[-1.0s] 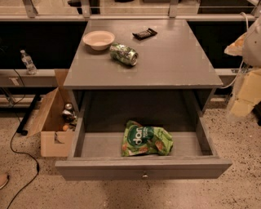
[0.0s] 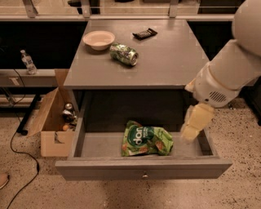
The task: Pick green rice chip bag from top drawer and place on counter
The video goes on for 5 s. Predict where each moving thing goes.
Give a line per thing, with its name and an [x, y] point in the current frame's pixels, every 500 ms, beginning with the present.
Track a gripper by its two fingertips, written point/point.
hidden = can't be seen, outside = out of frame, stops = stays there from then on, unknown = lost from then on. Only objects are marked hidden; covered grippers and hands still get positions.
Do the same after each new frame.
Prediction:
green rice chip bag: [147, 140] [147, 140] [147, 140] [147, 140] [147, 140] [147, 140] [148, 140] [162, 131] [184, 118] [196, 111] [192, 99]
robot gripper: [184, 142]/[183, 130] [163, 149]/[163, 137] [156, 146]/[156, 135] [147, 143]/[147, 133] [140, 142]/[141, 132] [138, 142]/[139, 132] [139, 142]/[139, 135] [153, 132]/[154, 125] [175, 117]/[176, 107] [187, 109]/[190, 98] [184, 98]/[187, 87]

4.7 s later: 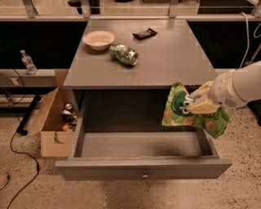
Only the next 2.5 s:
green rice chip bag: [195, 111] [191, 94] [186, 67] [177, 53] [174, 47] [174, 47]
robot gripper: [186, 109]/[189, 98] [183, 92]/[185, 81] [179, 65]/[182, 54] [170, 50]/[172, 42] [167, 44]/[169, 37] [168, 42]/[169, 36]

